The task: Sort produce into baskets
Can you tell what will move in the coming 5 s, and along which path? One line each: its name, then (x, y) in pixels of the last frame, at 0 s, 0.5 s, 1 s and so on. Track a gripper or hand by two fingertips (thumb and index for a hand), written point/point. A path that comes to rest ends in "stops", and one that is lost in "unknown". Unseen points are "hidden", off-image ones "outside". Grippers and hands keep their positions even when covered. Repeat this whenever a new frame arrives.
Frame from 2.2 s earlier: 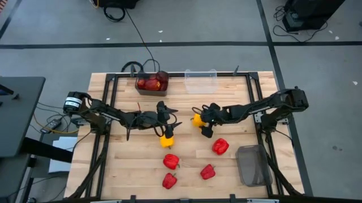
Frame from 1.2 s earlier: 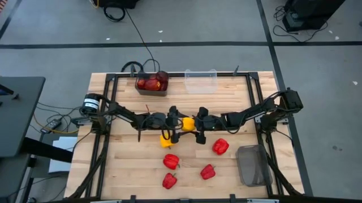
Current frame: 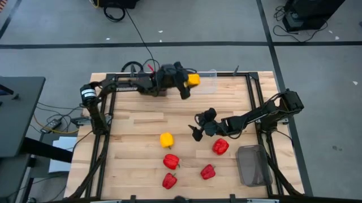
yellow bell pepper: (166, 140) (166, 140) (166, 140) (166, 140) (166, 140) (166, 140) (167, 140) (170, 131) (182, 105) (191, 85) (196, 78)
robot's left gripper: (193, 73)/(197, 84) (194, 71)/(198, 81) (190, 68)/(195, 79) (184, 85)/(186, 96) (172, 114)/(174, 125) (169, 130)/(171, 143) (167, 133)/(169, 147) (170, 126)/(172, 137) (181, 99)/(184, 110) (186, 78)/(190, 88) (195, 74)/(200, 84)
robot's right gripper: (189, 125)/(196, 115) (189, 124)/(198, 114) (190, 124)/(199, 114) (191, 127)/(199, 116) (190, 131)/(197, 119) (188, 131)/(193, 120) (187, 130)/(192, 119) (188, 133)/(192, 121) (198, 130)/(204, 120) (198, 128)/(205, 119) (201, 128)/(208, 119)

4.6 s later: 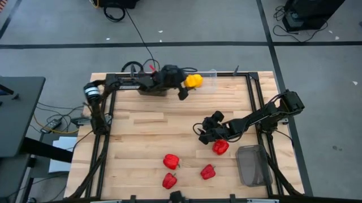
yellow bell pepper: (193, 81) (197, 78) (199, 80) (206, 82) stops
human hand: outside (182, 200)/(180, 188) (183, 202)/(183, 191) (213, 202)/(213, 195) outside outside outside outside outside outside outside
robot's left gripper: (189, 77)/(193, 87) (195, 74)/(200, 84) (197, 71)/(202, 82) (197, 76)/(200, 88) (200, 91)/(201, 105) (190, 102)/(192, 116) (173, 111)/(177, 125) (162, 115)/(166, 128) (160, 131)/(160, 146) (158, 133)/(158, 148) (158, 135)/(158, 150)
robot's right gripper: (198, 128)/(205, 119) (202, 128)/(209, 119) (202, 129)/(209, 120) (202, 129)/(209, 120) (203, 128)/(211, 119) (202, 131)/(208, 122) (189, 131)/(194, 121) (181, 137)/(184, 126) (170, 159)/(171, 145) (171, 165)/(171, 152) (170, 169)/(171, 154)

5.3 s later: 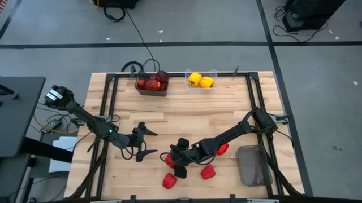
red bell pepper: (173, 161) (188, 150) (219, 146) (244, 156) (252, 159) (254, 157) stops
red bell pepper: (221, 147) (221, 147) (221, 147) (221, 147) (221, 147) (221, 147) (221, 147) (220, 147) (222, 150) (235, 159) (248, 169)
robot's left gripper: (158, 135)/(158, 150) (158, 134)/(158, 149) (158, 134)/(158, 149) (159, 133)/(159, 149) (160, 135)/(159, 151) (162, 140)/(162, 154) stops
robot's right gripper: (171, 167)/(173, 153) (182, 158)/(184, 146) (220, 146)/(225, 134) (242, 160)/(251, 151) (244, 163)/(256, 154) (230, 160)/(240, 148) (218, 148)/(228, 137) (217, 150)/(226, 139) (216, 153)/(223, 143) (225, 159)/(231, 147) (249, 178)/(256, 165)

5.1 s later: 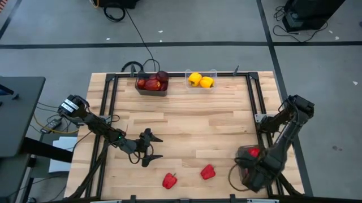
red bell pepper: (251, 171) (256, 173) (256, 173) (255, 173) (255, 174) (253, 174) (255, 175) (246, 167) (235, 161) (225, 160) (218, 159)
robot's left gripper: (163, 142)/(163, 156) (163, 142)/(163, 156) (165, 142)/(164, 157) (165, 142)/(164, 157) (165, 142)/(164, 157) (165, 142)/(164, 156) (164, 142)/(164, 156) (169, 141)/(169, 156) (194, 147)/(194, 164) (213, 150)/(214, 168) (217, 151)/(216, 169)
robot's right gripper: (252, 179)/(259, 166) (254, 181)/(264, 168) (255, 180)/(264, 166) (253, 188)/(261, 173) (253, 182)/(263, 171) (251, 183)/(261, 170) (254, 184)/(264, 171) (247, 176)/(258, 164) (232, 171)/(241, 160) (221, 162)/(229, 150) (212, 164)/(219, 152)

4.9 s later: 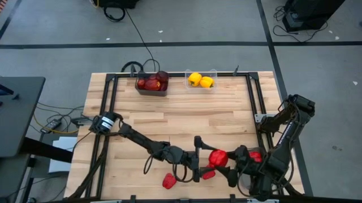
red bell pepper: (218, 158) (218, 159) (222, 162) (232, 164) (237, 164) (233, 162) (231, 162) stops
robot's left gripper: (217, 151)/(216, 169) (217, 153)/(216, 167) (221, 155)/(218, 169) (237, 157)/(235, 171) (246, 155)/(244, 172) (246, 149)/(246, 167) (237, 149)/(236, 165) (219, 156)/(216, 172) (208, 156)/(206, 172) stops
robot's right gripper: (213, 165)/(220, 152) (215, 170)/(221, 155) (238, 157)/(244, 144) (233, 155)/(240, 142) (231, 156)/(238, 143) (230, 154)/(238, 141) (233, 155)/(241, 142) (239, 175)/(243, 162) (239, 169)/(242, 160) (239, 165)/(241, 159) (238, 163)/(239, 161)

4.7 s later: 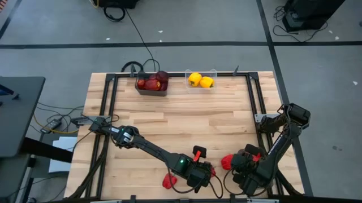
robot's left gripper: (206, 156)/(203, 171) (206, 157)/(204, 172) (206, 156)/(203, 171) (196, 146)/(193, 161) (172, 141)/(171, 158) (161, 123)/(164, 142) (144, 105)/(154, 126) (151, 119)/(158, 138) (159, 125)/(161, 142) (164, 131)/(165, 147) (163, 133)/(164, 150)
robot's right gripper: (238, 164)/(240, 159) (239, 162)/(239, 162) (238, 166)/(239, 163) (233, 176)/(233, 159) (229, 171)/(228, 155) (229, 173)/(229, 157) (229, 172)/(229, 158) (225, 173)/(225, 159) (231, 171)/(231, 157) (249, 183)/(253, 166) (237, 177)/(243, 162)

